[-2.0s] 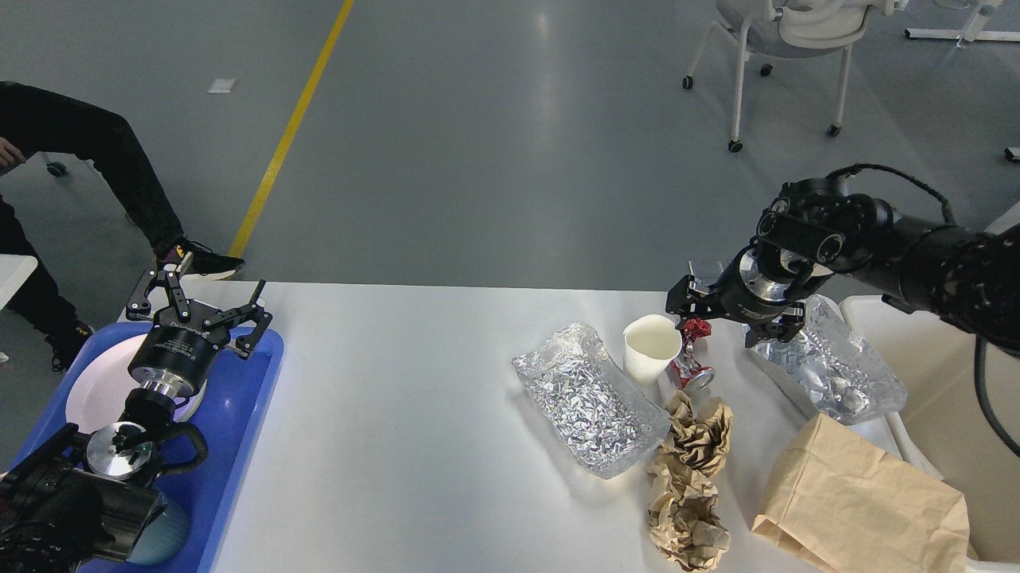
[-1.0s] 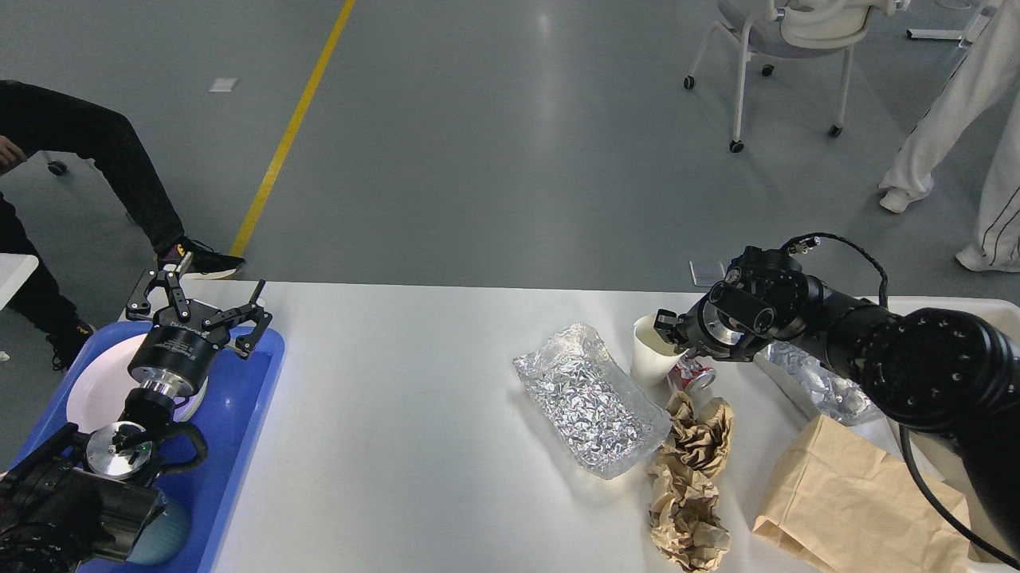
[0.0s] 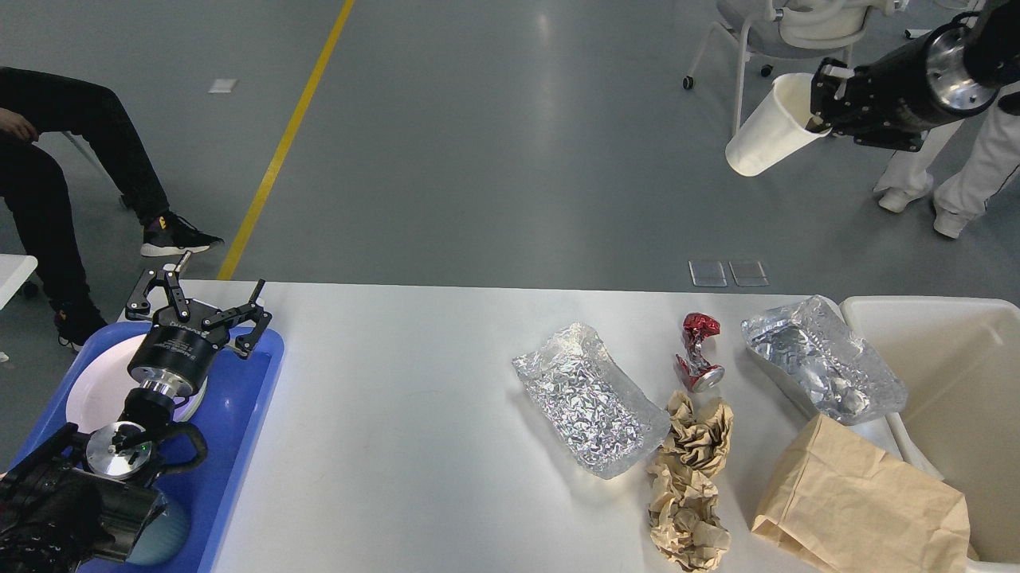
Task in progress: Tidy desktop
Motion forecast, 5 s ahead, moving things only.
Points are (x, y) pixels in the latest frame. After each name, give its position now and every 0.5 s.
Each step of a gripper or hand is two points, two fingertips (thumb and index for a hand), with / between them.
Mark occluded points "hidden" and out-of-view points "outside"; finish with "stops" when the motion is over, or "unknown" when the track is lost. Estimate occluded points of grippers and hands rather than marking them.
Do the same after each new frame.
white paper cup: (776, 126) (946, 262) (931, 460) hidden hidden hidden hidden hidden hidden hidden hidden
crinkled silver foil bag: (590, 399) (590, 399) (590, 399) (590, 399) (590, 399) (590, 399) (590, 399) (590, 399) (584, 397) (564, 390) (597, 264)
seated person's hand: (35, 129)/(30, 140) (45, 102)/(48, 113) (42, 80)/(51, 89) (37, 105)/(38, 117) (27, 152)/(12, 163) (25, 174)/(10, 185) (35, 185)/(18, 196) (45, 196)/(27, 207) (45, 198)/(28, 209) (37, 194)/(19, 203) (29, 188)/(12, 198)
robot's right gripper: (814, 123)/(814, 123) outside outside (892, 247)/(955, 283) (689, 255)/(761, 259) (656, 303)/(733, 296) (647, 405)/(710, 441) (605, 427)/(651, 477) (620, 446)/(623, 450) (616, 447)/(616, 447) (638, 327)/(638, 327)

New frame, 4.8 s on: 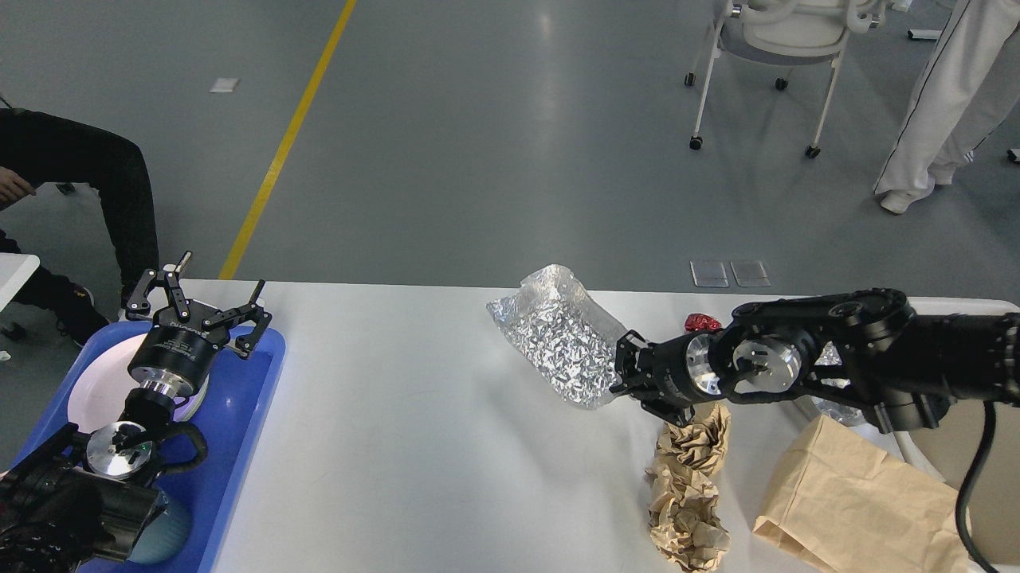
crinkled silver foil bag: (563, 337) (667, 113) (905, 216) hidden hidden hidden hidden hidden hidden hidden hidden
small crumpled brown paper: (695, 435) (695, 435) (695, 435) (695, 435) (695, 435) (695, 435) (695, 435) (695, 435) (695, 436) (691, 396) (705, 257)
robot's right gripper: (615, 391)/(615, 391) (730, 176)/(730, 176) (967, 294)/(967, 294) outside (932, 350)/(974, 409) (719, 257)/(785, 282) (711, 287)/(788, 302) (718, 394)/(788, 412) (687, 431)/(745, 450) (695, 428)/(695, 428) (720, 277)/(720, 277)

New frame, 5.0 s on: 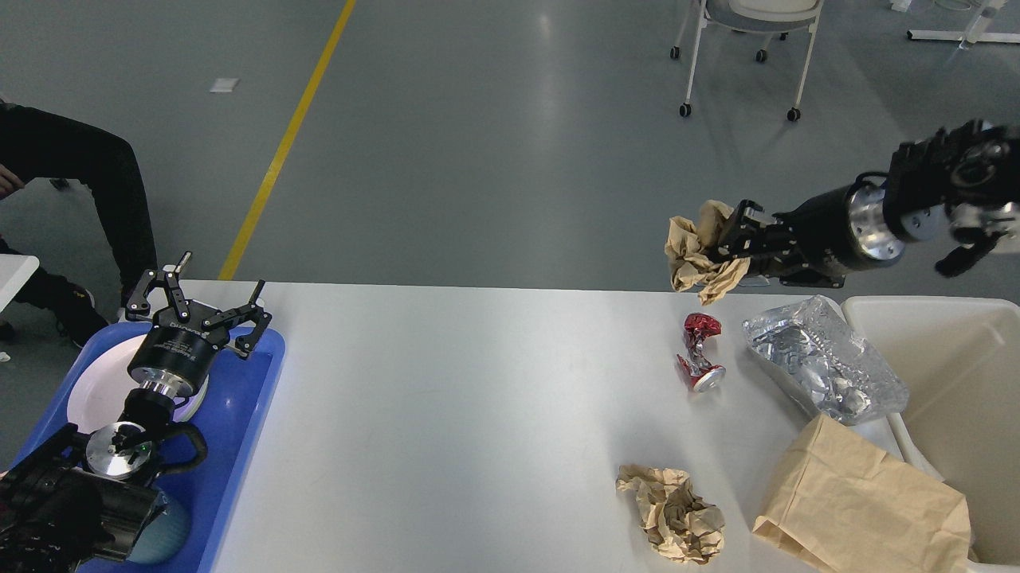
small crumpled brown paper: (706, 251) (887, 239) (989, 319) hidden hidden hidden hidden hidden hidden hidden hidden
crushed red can: (700, 352) (700, 352) (700, 352) (700, 352) (700, 352) (700, 352) (700, 352) (700, 352) (700, 353) (695, 348) (691, 282)
robot's right gripper: (720, 272)/(720, 272) (879, 175)/(879, 175) outside (1011, 386)/outside (870, 253)/(940, 285) (740, 275)/(826, 289) (727, 328)/(796, 353) (690, 351)/(741, 386) (705, 382)/(718, 392) (708, 386)/(708, 386) (699, 337)/(699, 337)

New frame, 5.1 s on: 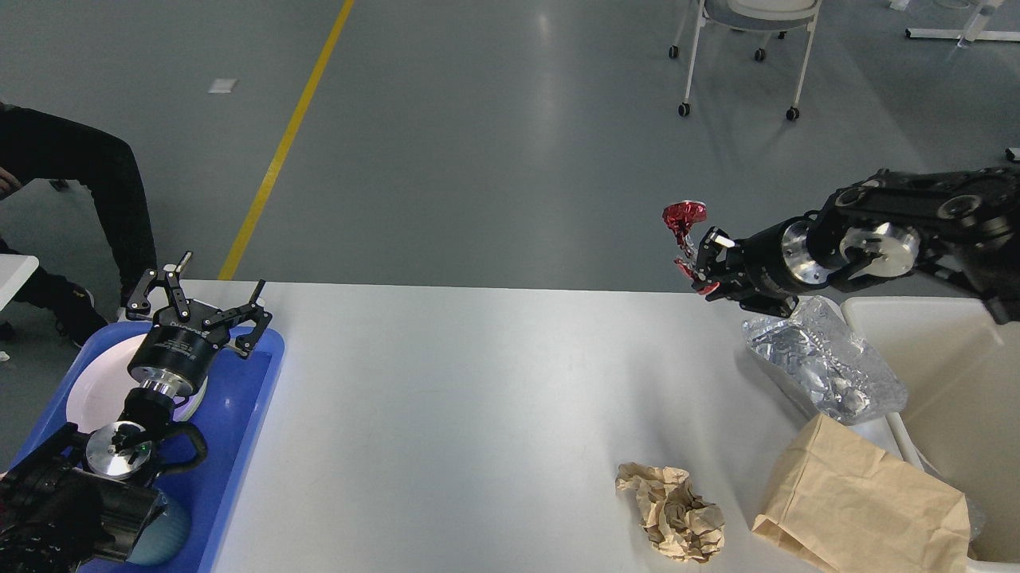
crushed red can: (692, 248) (774, 106) (1000, 328) (937, 452) hidden hidden hidden hidden hidden hidden hidden
brown paper bag: (862, 503) (862, 503) (862, 503) (862, 503) (862, 503) (862, 503) (862, 503) (862, 503) (859, 510) (854, 515) (880, 481)
robot's right gripper: (702, 294)/(702, 294) (772, 160)/(772, 160) (994, 372)/(1000, 379) (967, 403)/(1014, 462) (805, 252)/(862, 290) (671, 274)/(749, 290) (718, 329)/(797, 338) (795, 444)/(871, 460) (776, 464)/(829, 479) (801, 490)/(801, 490) (838, 477)/(838, 477)

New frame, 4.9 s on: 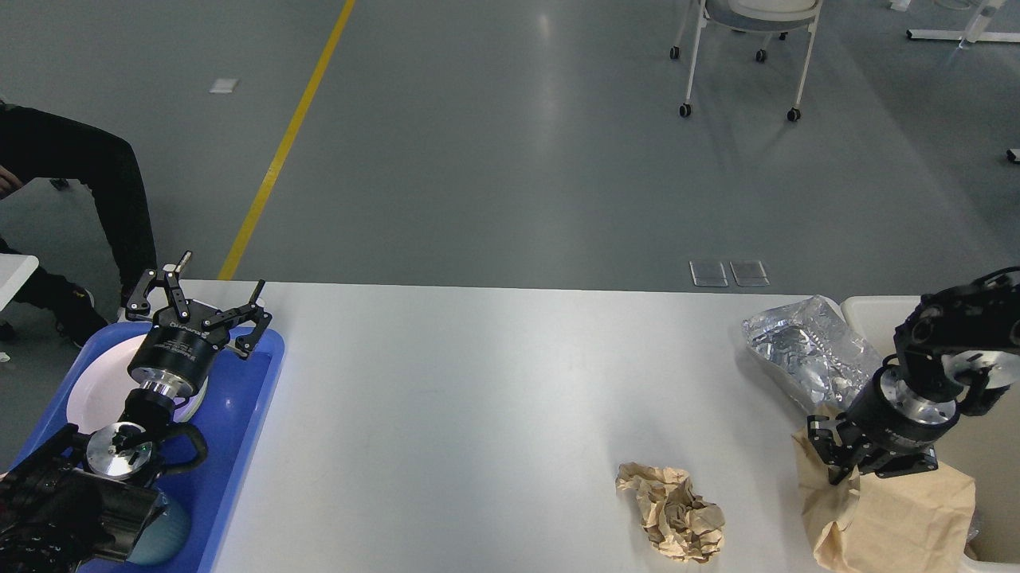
brown paper bag: (885, 506) (847, 280) (947, 298) (993, 362) (962, 424) (942, 458) stops
shiny silver plastic bag: (826, 361) (826, 361) (826, 361) (826, 361) (826, 361) (826, 361) (826, 361) (826, 361) (826, 361) (822, 360) (835, 270)
seated person's hand: (22, 185)/(6, 194) (22, 185)/(6, 194) (18, 186)/(4, 195) (22, 176)/(7, 186) (21, 156)/(8, 165) (8, 140)/(2, 148) outside outside outside outside outside
robot's right gripper: (837, 486)/(837, 486) (818, 246)/(818, 246) (931, 213)/(931, 213) (1018, 293)/outside (993, 320)/outside (845, 240)/(917, 269) (761, 212)/(838, 246) (872, 348)/(937, 391) (848, 396)/(893, 437) (859, 423)/(859, 423) (844, 403)/(844, 403)

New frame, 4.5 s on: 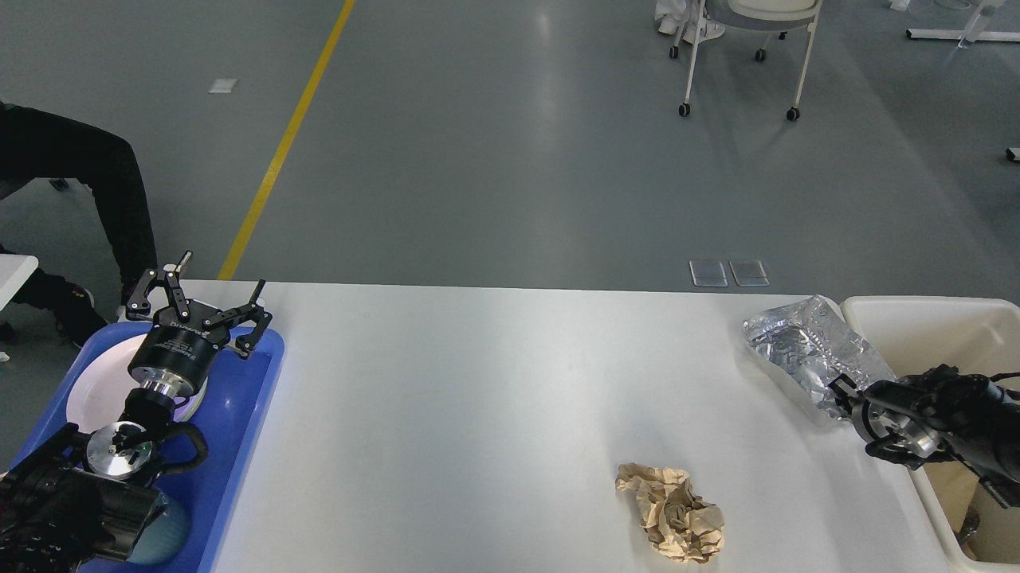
shiny silver plastic bag: (822, 360) (835, 268) (848, 177) (918, 173) (951, 369) (957, 481) (960, 509) stops
robot's right gripper: (859, 423)/(859, 423) (844, 403)/(844, 403) (849, 248)/(849, 248) (960, 231)/(960, 231) outside (970, 401)/(1010, 464) (767, 265)/(834, 284) (700, 354)/(778, 357) (690, 444)/(769, 445) (651, 504)/(722, 511) (661, 518)/(730, 525)

